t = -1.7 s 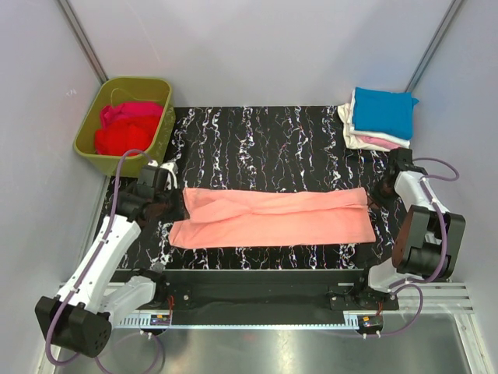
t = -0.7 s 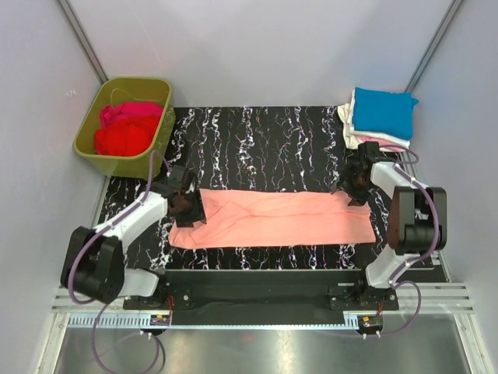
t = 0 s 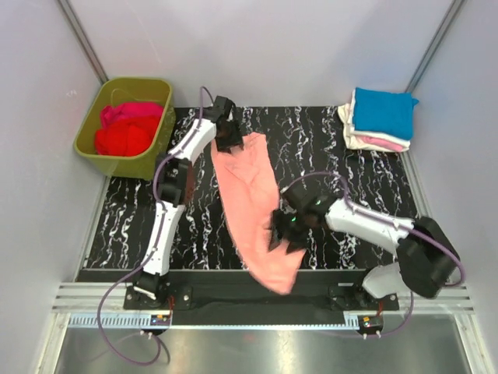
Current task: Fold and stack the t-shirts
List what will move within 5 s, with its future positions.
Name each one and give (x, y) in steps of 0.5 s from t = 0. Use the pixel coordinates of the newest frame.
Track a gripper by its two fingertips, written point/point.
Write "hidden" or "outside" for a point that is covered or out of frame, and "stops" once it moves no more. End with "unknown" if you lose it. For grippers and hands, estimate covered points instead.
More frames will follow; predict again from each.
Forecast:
salmon pink t-shirt: (254, 210) (245, 208) (237, 206) (242, 194) (248, 179) (248, 179) (248, 179) (248, 179) (248, 179) (248, 179) (251, 186)
robot's left gripper: (230, 151)/(242, 147) (225, 105)/(247, 100) (184, 186)/(209, 182) (177, 206)/(202, 202) (177, 213)/(203, 209) (192, 220)/(214, 215) (204, 243)/(222, 236) (211, 249)/(227, 242) (219, 252)/(230, 246) (229, 249)/(229, 249) (228, 253)/(228, 253)
robot's right gripper: (270, 248)/(287, 250) (254, 200)/(279, 202) (250, 165)/(267, 167) (243, 165)/(255, 167) (248, 125)/(265, 133) (264, 125)/(285, 132) (283, 238)/(296, 244) (273, 242)/(281, 246) (276, 244)/(278, 245) (277, 245)/(277, 245) (280, 248)/(280, 248)

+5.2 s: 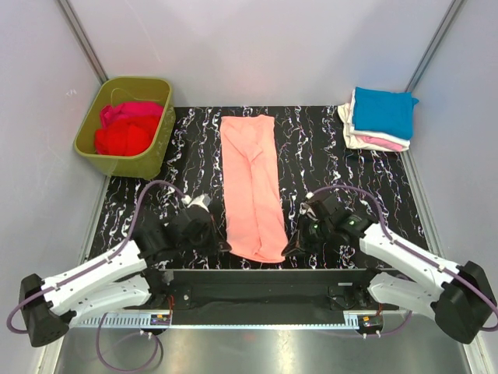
salmon pink t-shirt: (253, 189) (252, 174) (251, 168) stops
robot's left gripper: (229, 247)/(229, 247) (230, 221)/(230, 221) (222, 190)/(222, 190) (221, 170)/(221, 170) (223, 168)/(223, 168) (219, 156)/(228, 154) (202, 140)/(218, 133) (205, 200)/(221, 194) (209, 212)/(224, 206) (216, 220)/(228, 214) (221, 213)/(227, 209)
robot's right gripper: (283, 254)/(283, 254) (279, 220)/(279, 220) (277, 186)/(277, 186) (274, 169)/(274, 169) (272, 169)/(272, 169) (265, 155)/(277, 160) (286, 143)/(299, 152) (276, 199)/(288, 207) (276, 204)/(278, 206) (275, 206)/(275, 206) (274, 206)/(274, 206)

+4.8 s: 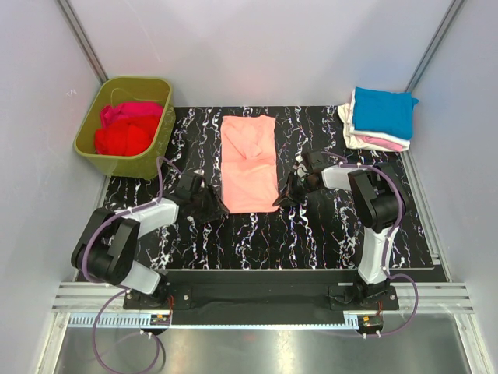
salmon pink t-shirt: (250, 165) (251, 168) (254, 188) (257, 200) (258, 197) (258, 194) (258, 183) (260, 177) (265, 176) stops
robot's left gripper: (219, 216)/(228, 211) (224, 210)/(224, 210) (222, 216)/(222, 216) (218, 216)/(218, 216) (227, 185)/(228, 184) (232, 173)/(233, 173) (238, 149)/(239, 149) (251, 139)/(253, 139) (255, 139)/(260, 135) (239, 145)/(247, 141) (243, 180)/(251, 177)
robot's right gripper: (275, 206)/(275, 206) (274, 207)/(274, 207) (274, 227)/(274, 227) (287, 232)/(287, 232) (288, 212)/(288, 212) (290, 202)/(290, 202) (292, 178)/(292, 178) (295, 172)/(295, 172) (295, 152)/(303, 162) (302, 147)/(306, 151) (293, 161)/(293, 161)

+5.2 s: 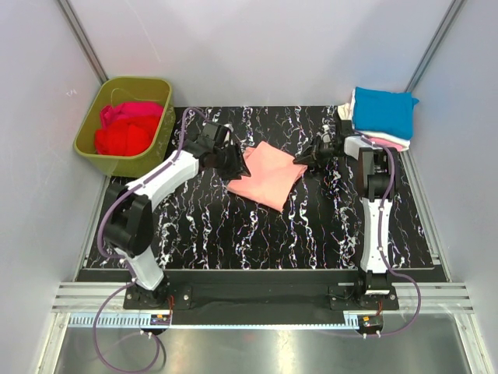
robot's left gripper: (242, 177)/(250, 174) (239, 178)/(248, 176) (194, 171)/(205, 169) (169, 195)/(183, 193) (165, 199)/(179, 198) (160, 199)/(176, 197) stops
robot's right gripper: (293, 162)/(294, 163) (290, 141)/(293, 147) (271, 181)/(273, 183) (261, 190)/(261, 190) (263, 200)/(263, 200) (266, 183)/(274, 189) (273, 210)/(280, 215) (285, 206)/(287, 208) (298, 192)/(313, 201) (294, 166)/(309, 179) (278, 164)/(285, 171)

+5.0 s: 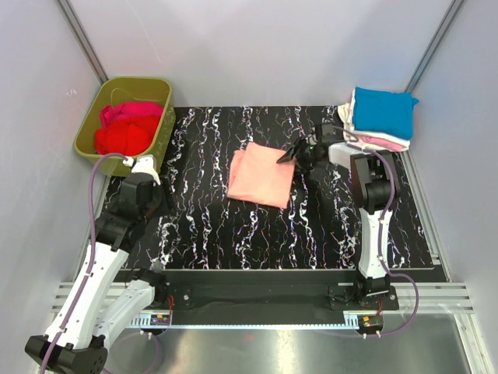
salmon pink t-shirt: (262, 175) (269, 166) (304, 143) (341, 122) (366, 109) (374, 105) (379, 109) (383, 96) (382, 106) stops
robot's right gripper: (278, 164)/(285, 171) (284, 161)/(284, 161) (318, 124)/(318, 124) (351, 105)/(351, 105) (376, 88)/(376, 88) (392, 82)/(392, 82) (394, 90)/(394, 90) (400, 74)/(400, 74) (404, 97)/(404, 97) (404, 99)/(421, 108) (425, 81)/(447, 96)

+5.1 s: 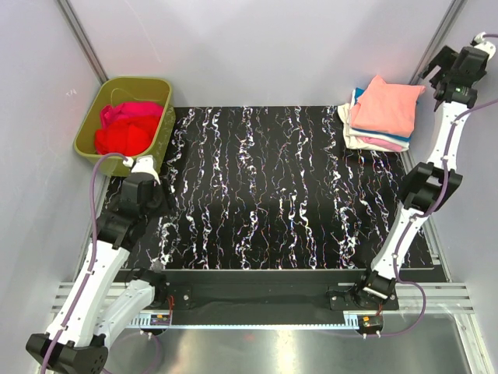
robot's left gripper: (158, 201)/(174, 199) (158, 201)/(174, 199) (158, 201)/(173, 198) (157, 201)/(173, 198) (157, 201)/(172, 198) (157, 201)/(172, 198) (157, 202)/(173, 199) (157, 202)/(173, 199) (154, 201)/(170, 197) (149, 201)/(173, 196) (147, 204)/(174, 198)
robot's right gripper: (427, 71)/(450, 85) (359, 86)/(379, 94) (364, 92)/(378, 96) (370, 96)/(370, 96) (355, 96)/(369, 97) (396, 86)/(408, 96) (399, 82)/(410, 94) (407, 94)/(420, 106) (452, 60)/(468, 83) (284, 117)/(307, 124) (271, 203)/(291, 204)

